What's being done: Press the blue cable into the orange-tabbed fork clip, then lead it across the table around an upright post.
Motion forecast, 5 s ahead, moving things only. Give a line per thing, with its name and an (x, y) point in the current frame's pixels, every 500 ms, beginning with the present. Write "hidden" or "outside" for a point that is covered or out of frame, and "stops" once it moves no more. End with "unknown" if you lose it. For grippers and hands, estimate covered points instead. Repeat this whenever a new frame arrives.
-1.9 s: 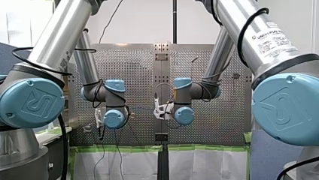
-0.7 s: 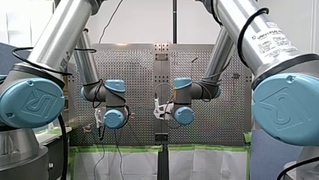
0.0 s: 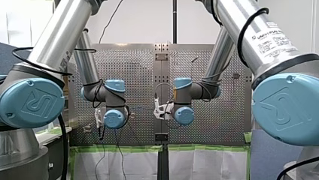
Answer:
robot's left gripper: (125, 110) (125, 110) (125, 110) (125, 110) (125, 110) (126, 110) (125, 110) (125, 116) (128, 114) (125, 111) (120, 117)
robot's right gripper: (171, 106) (171, 106) (171, 106) (171, 106) (171, 106) (169, 115) (169, 118) (169, 118) (170, 118) (174, 111) (167, 115)

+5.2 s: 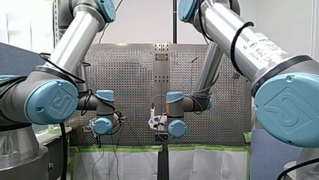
blue cable: (113, 142) (111, 143) (108, 146) (108, 146) (108, 147) (109, 146) (108, 146) (108, 144) stops
robot's left gripper: (119, 116) (116, 120) (113, 131) (114, 131) (114, 130) (114, 130) (113, 132) (113, 125) (115, 122) (115, 122) (115, 125)
robot's right gripper: (166, 118) (167, 121) (161, 117) (158, 124) (158, 125) (159, 124) (159, 124) (159, 124) (160, 124) stops

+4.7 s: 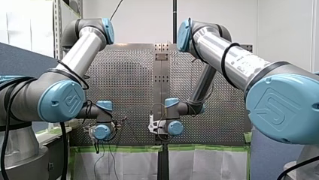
blue cable: (110, 144) (110, 144) (110, 143) (109, 142) (107, 142) (106, 142) (107, 142) (114, 141) (118, 140) stops
robot's right gripper: (161, 124) (161, 124) (163, 121) (166, 119) stops

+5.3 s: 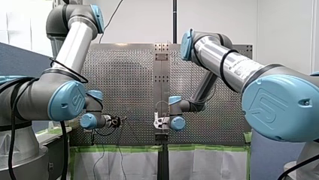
robot's left gripper: (120, 122) (120, 124) (123, 127) (130, 120) (138, 114) (141, 117) (137, 121) (134, 118) (132, 119) (133, 126) (133, 123)

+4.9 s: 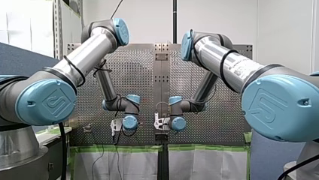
blue cable: (117, 141) (117, 140) (118, 140) (118, 140) (119, 139) (120, 135) (120, 130) (120, 127) (123, 122) (124, 119) (125, 117)
robot's left gripper: (133, 124) (134, 120) (135, 120) (135, 119) (137, 117) (137, 107) (140, 95) (140, 89) (141, 80) (141, 74) (143, 66)
robot's right gripper: (166, 122) (166, 123) (166, 123) (166, 123) (167, 121) (166, 108) (165, 95) (166, 85) (166, 73) (167, 64) (168, 57)

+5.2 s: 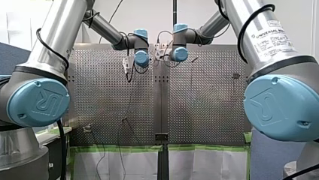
blue cable: (125, 116) (126, 114) (126, 113) (127, 111) (127, 110) (128, 109) (129, 110) (129, 112) (130, 113) stops
robot's left gripper: (144, 63) (148, 56) (153, 49) (155, 48) (162, 48) (167, 42) (175, 50) (179, 54) (182, 57) (182, 63) (181, 69)
robot's right gripper: (168, 55) (172, 48) (179, 44) (186, 42) (192, 42) (197, 43) (204, 42) (210, 44) (213, 46) (214, 48) (215, 50)

